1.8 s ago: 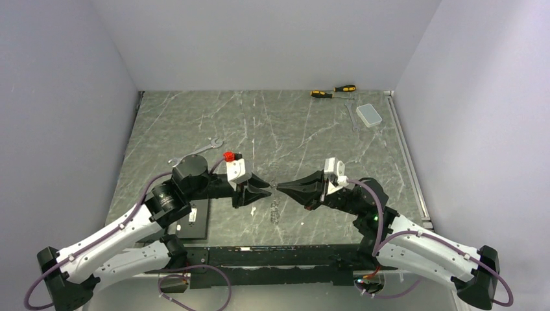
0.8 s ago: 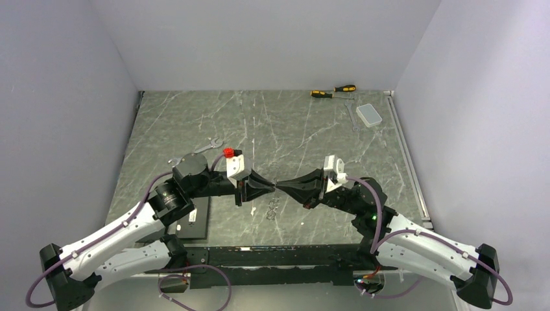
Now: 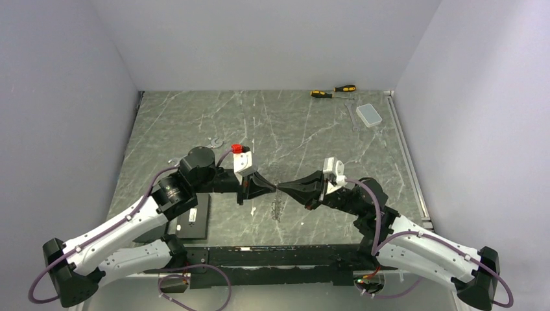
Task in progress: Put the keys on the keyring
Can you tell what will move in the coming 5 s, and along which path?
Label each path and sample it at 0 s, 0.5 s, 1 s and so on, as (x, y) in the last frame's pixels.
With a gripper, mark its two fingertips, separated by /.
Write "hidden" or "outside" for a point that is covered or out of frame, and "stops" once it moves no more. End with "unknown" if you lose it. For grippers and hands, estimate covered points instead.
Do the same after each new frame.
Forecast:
metal disc with keyrings: (277, 204) (271, 206) (271, 210) (272, 212) (273, 211) (276, 210) (280, 210) (285, 207) (289, 205) (296, 197) (305, 186)
robot's left gripper: (276, 189)/(276, 189) (274, 190)/(274, 190) (273, 193)/(273, 193) (273, 195)/(273, 195) (273, 195)/(273, 195) (272, 191)/(273, 198) (265, 168)/(274, 195) (271, 161)/(276, 179) (287, 174)/(288, 183) (280, 176)/(280, 186) (291, 172)/(291, 181)
robot's right gripper: (278, 186)/(278, 185) (279, 195)/(281, 184) (282, 198)/(285, 182) (280, 197)/(282, 184) (275, 192)/(275, 189) (275, 193)/(275, 193) (280, 186)/(280, 186) (292, 173)/(292, 173) (296, 181)/(296, 181) (292, 178)/(292, 178) (286, 172)/(286, 171)

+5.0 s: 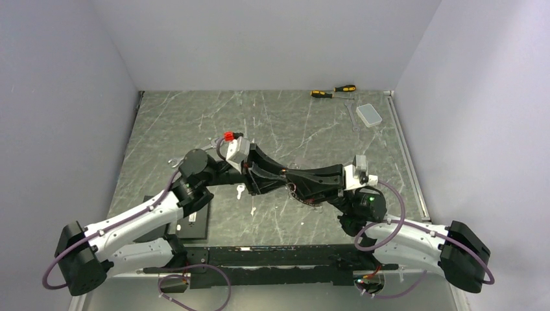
metal disc with keyrings: (305, 186) (273, 178) (283, 179) (285, 180) (284, 188) (286, 197) (284, 194) (282, 191) (286, 197) (290, 201) (285, 196)
robot's left gripper: (292, 172)/(292, 181) (281, 171)/(282, 177) (284, 167)/(285, 180) (277, 167)/(278, 180) (280, 168)/(281, 178) (284, 166)/(284, 175) (284, 166)/(284, 175) (284, 163)/(285, 178) (283, 166)/(283, 172) (284, 170)/(284, 170) (285, 173)/(285, 173)
robot's right gripper: (286, 171)/(286, 171) (291, 171)/(291, 170) (289, 170)/(289, 170) (288, 170)/(288, 170) (288, 170)/(288, 170) (286, 170)/(286, 170) (285, 170)/(285, 169) (285, 169)/(285, 169) (286, 169)/(286, 169) (286, 168)/(286, 168) (288, 181)/(293, 161)

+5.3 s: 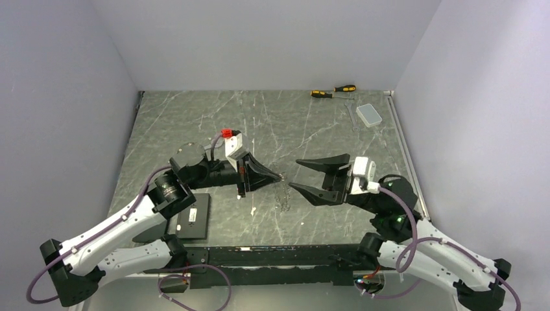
metal disc with keyrings: (282, 193) (280, 203) (277, 207) (279, 205) (279, 207) (278, 207) (280, 202) (278, 205) (278, 207) (277, 205) (276, 203)
robot's left gripper: (280, 177)/(280, 177) (278, 185)/(278, 185) (277, 188)/(277, 188) (279, 190)/(279, 190) (278, 190)/(278, 190) (276, 184)/(277, 193) (273, 184)/(274, 194) (276, 183)/(277, 192) (277, 183)/(278, 190) (279, 189)/(279, 189) (279, 191)/(279, 191)
robot's right gripper: (288, 181)/(295, 160) (283, 200)/(284, 187) (283, 198)/(284, 187) (281, 192)/(282, 186) (279, 190)/(279, 187) (281, 188)/(281, 188) (281, 185)/(281, 185) (281, 184)/(281, 184) (280, 186)/(280, 186) (279, 186)/(279, 185) (278, 193)/(282, 173)

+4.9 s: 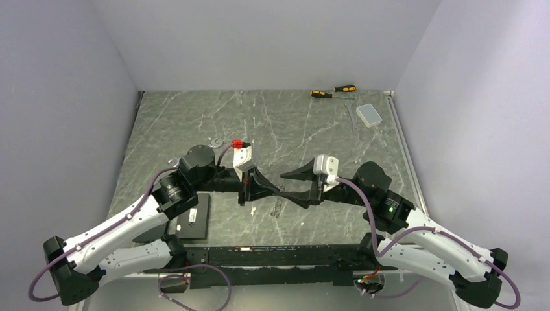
metal disc with keyrings: (277, 203) (274, 203) (256, 210) (237, 192) (220, 192) (216, 184) (213, 178) stops
robot's left gripper: (279, 191)/(279, 191) (276, 190)/(276, 190) (253, 187)/(253, 187) (227, 180)/(227, 180) (208, 173)/(208, 173) (204, 169)/(204, 169) stops
robot's right gripper: (278, 192)/(281, 175) (289, 182)/(299, 161) (276, 170)/(291, 155) (258, 191)/(267, 176) (249, 204)/(252, 190) (244, 201)/(245, 190) (238, 194)/(239, 186) (240, 192)/(242, 185) (241, 189)/(242, 187) (244, 187)/(244, 187) (249, 178)/(250, 177)

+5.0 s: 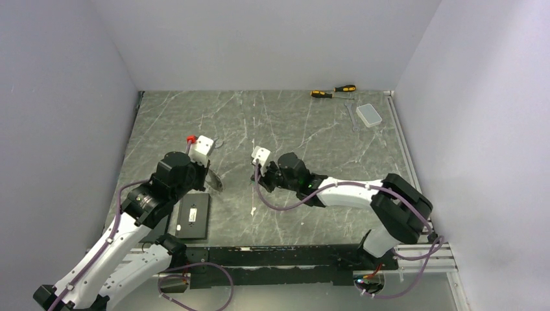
metal disc with keyrings: (213, 180) (217, 180) (249, 198) (260, 201) (270, 203) (276, 203) (273, 197) stops
silver key with green tag: hidden (266, 205) (269, 218) (274, 212) (279, 205) (282, 199) (280, 192) (280, 185) stops
robot's left gripper: (207, 169)/(207, 169) (215, 171)/(215, 171) (239, 183)/(239, 183) (249, 189)/(249, 189) (264, 187)/(264, 187) (273, 186)/(273, 186) (273, 182)/(273, 182) stops
robot's right gripper: (251, 178)/(251, 178) (262, 198)/(262, 198) (267, 212)/(267, 212) (273, 201)/(273, 201) (276, 194)/(276, 193) (281, 192)/(282, 191) (278, 187)/(278, 186) (277, 178)/(277, 177) stops

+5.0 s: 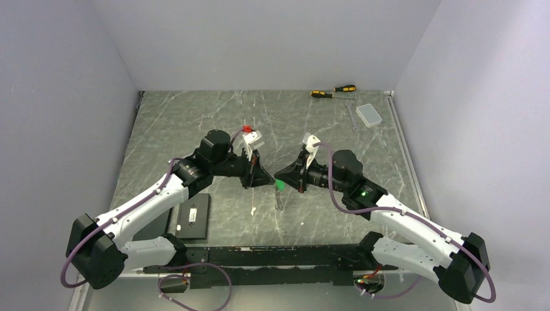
robot's right gripper: (275, 174)/(275, 174) (276, 173)/(276, 172) (277, 172)/(277, 171) (278, 170)/(278, 170) (278, 170)/(278, 170) (278, 171)/(278, 171) (277, 174)/(278, 172) (278, 176)/(284, 166) (280, 185)/(285, 172) (278, 191)/(280, 177) (276, 187)/(277, 181)

